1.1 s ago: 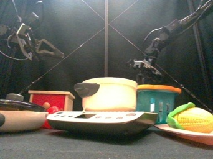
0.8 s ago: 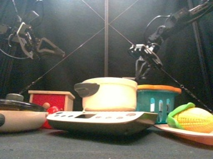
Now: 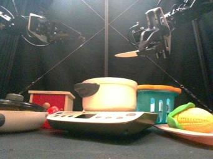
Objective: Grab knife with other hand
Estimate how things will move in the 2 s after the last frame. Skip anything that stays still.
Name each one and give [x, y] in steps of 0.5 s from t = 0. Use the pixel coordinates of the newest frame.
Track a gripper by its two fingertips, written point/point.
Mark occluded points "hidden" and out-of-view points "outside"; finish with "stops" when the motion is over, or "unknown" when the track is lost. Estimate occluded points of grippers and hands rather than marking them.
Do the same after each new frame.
toy knife with black handle: [134, 53] [134, 53] [136, 55] [137, 56] [137, 57]
robot's left gripper: [80, 35]/[73, 31] [104, 43]/[99, 45] [112, 47]/[111, 53] [115, 51]/[114, 57] [116, 55]/[116, 58]

